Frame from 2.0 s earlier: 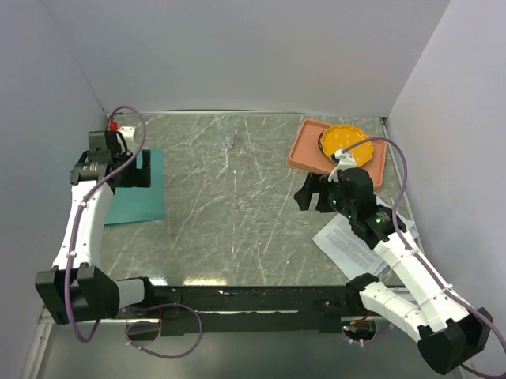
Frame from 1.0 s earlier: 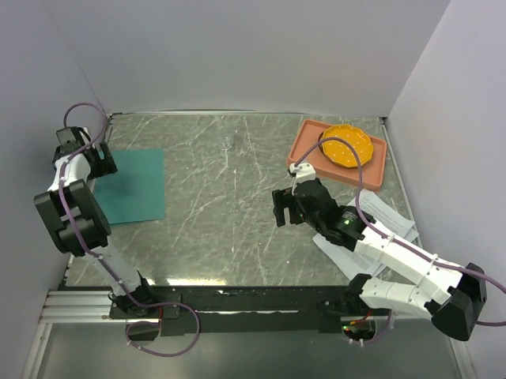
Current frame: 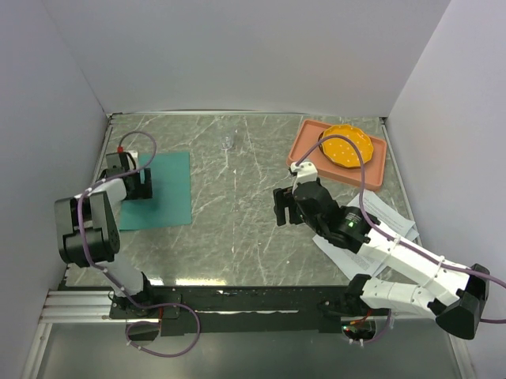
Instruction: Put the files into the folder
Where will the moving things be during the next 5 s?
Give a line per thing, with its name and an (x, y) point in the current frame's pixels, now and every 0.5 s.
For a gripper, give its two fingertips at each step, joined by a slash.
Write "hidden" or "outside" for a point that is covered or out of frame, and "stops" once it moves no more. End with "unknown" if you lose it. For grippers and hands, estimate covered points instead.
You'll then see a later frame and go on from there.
teal folder: (157, 191) (176, 198) (176, 198) (176, 198) (179, 201) (194, 218) (201, 227) (201, 227) (202, 225) (210, 211) (218, 197)
robot's left gripper: (121, 197)/(146, 195) (147, 215)/(171, 222) (149, 174)/(174, 185) (121, 165)/(145, 165) (121, 170)/(144, 170) (143, 186)/(162, 192) (147, 195)/(165, 201) (147, 195)/(164, 201) (147, 196)/(164, 202) (151, 192)/(167, 201) (155, 191)/(172, 202)
robot's right gripper: (275, 208)/(298, 201) (281, 216)/(304, 210) (270, 226)/(292, 223) (240, 236)/(259, 230) (231, 243)/(249, 236) (233, 251)/(250, 247) (226, 268)/(236, 268) (218, 264)/(225, 266) (220, 256)/(224, 257) (217, 244)/(223, 246) (223, 230)/(223, 230)

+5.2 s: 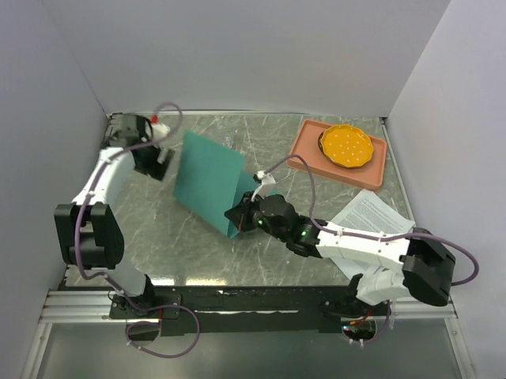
teal folder: (222, 190) (247, 197) (235, 203) (226, 208) (227, 212) (227, 212) (228, 214) (231, 219) (234, 222) stops
robot's left gripper: (138, 167)/(162, 177) (98, 136)/(128, 140) (111, 160)/(138, 162) (108, 158)/(136, 160) (110, 163)/(138, 165) (117, 173)/(143, 175) (118, 176)/(144, 179) (118, 177)/(144, 181) (118, 181)/(144, 186) stops
robot's right gripper: (225, 213)/(225, 213) (229, 220)/(229, 220) (209, 233)/(209, 233) (191, 250)/(204, 231) (224, 214)/(242, 204) (222, 207)/(238, 201) (229, 210)/(238, 208) (235, 216)/(241, 215) (261, 208)/(277, 209) (308, 235)/(321, 236) (310, 234)/(323, 236)

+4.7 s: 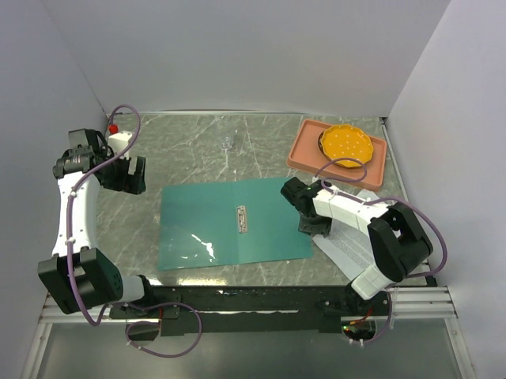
printed paper sheet: (364, 235) (364, 235) (364, 235) (365, 234) (365, 234) (295, 228) (240, 231) (215, 237) stops
robot's right gripper: (312, 233)/(325, 235) (313, 236)/(325, 238) (315, 236)/(321, 237) (318, 239)/(322, 240) (320, 237)/(320, 237) (254, 225)/(254, 225) (192, 239)/(192, 239) (184, 254)/(196, 239) (287, 223)/(301, 221) (310, 237)/(321, 236) (314, 241)/(324, 241)

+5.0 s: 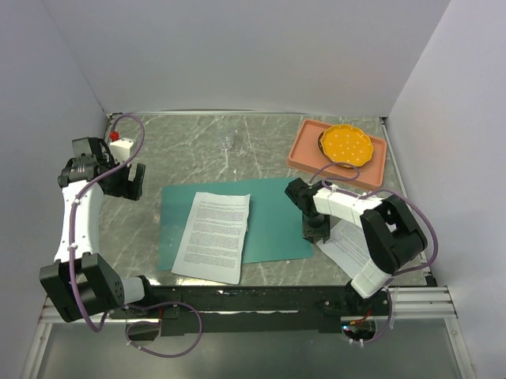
printed paper sheet: (213, 237) (213, 237) (213, 237) (213, 237) (213, 237) (213, 237) (213, 237) (213, 234) (207, 195) (203, 176) (207, 190)
printed paper sheet: (368, 239) (368, 239) (368, 239) (314, 226) (307, 216) stops
robot's left gripper: (114, 187)/(141, 193) (115, 186)/(141, 192) (115, 187)/(142, 193) (115, 187)/(142, 193) (118, 188)/(144, 194) (143, 203)/(166, 212) (148, 206)/(170, 216) (150, 206)/(171, 217) (137, 189)/(161, 197) (124, 205)/(148, 211) (123, 210)/(147, 215)
robot's right gripper: (314, 241)/(324, 241) (319, 241)/(324, 241) (320, 240)/(320, 240) (272, 233)/(272, 233) (250, 231)/(264, 225) (238, 239)/(248, 237) (236, 244)/(245, 242) (234, 246)/(236, 246) (224, 210)/(224, 210) (228, 185)/(228, 185) (230, 196)/(230, 196)

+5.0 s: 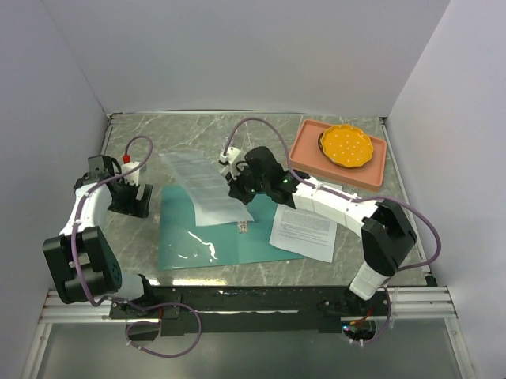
printed paper sheet: (207, 189) (206, 189) (203, 183) (206, 189) (203, 194) (202, 195) (202, 203) (205, 211) (202, 212) (200, 214) (196, 213)
robot's left gripper: (123, 209)/(147, 215) (122, 209)/(146, 215) (122, 212)/(146, 217) (121, 211)/(145, 217) (121, 211)/(145, 217) (120, 211)/(144, 216) (119, 212)/(144, 218) (120, 225)/(143, 234) (123, 229)/(145, 241) (131, 227)/(152, 241) (139, 225)/(157, 241)
robot's right gripper: (230, 194)/(230, 194) (228, 202)/(228, 202) (228, 191)/(228, 191) (229, 196)/(229, 196) (226, 201)/(226, 201) (222, 204)/(222, 204) (222, 210)/(222, 210) (225, 215)/(225, 215) (224, 219)/(224, 219) (222, 220)/(222, 220) (215, 215)/(215, 215)

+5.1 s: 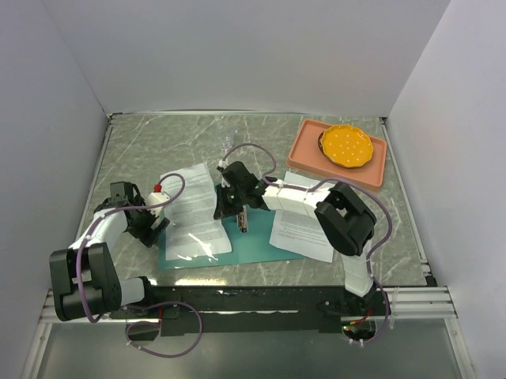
printed paper sheet: (195, 212) (193, 224) (193, 224) (194, 223) (197, 232) (193, 227) (192, 228) (194, 233) (194, 230) (194, 229) (191, 233)
robot's right gripper: (215, 218)/(215, 218) (214, 230)/(214, 230) (215, 225)/(215, 225) (217, 228)/(217, 228) (219, 234)/(219, 234) (210, 227)/(210, 227) (211, 229)/(211, 229) (214, 235)/(214, 235) (218, 232)/(218, 232) (215, 231)/(215, 231) (208, 237)/(208, 237)

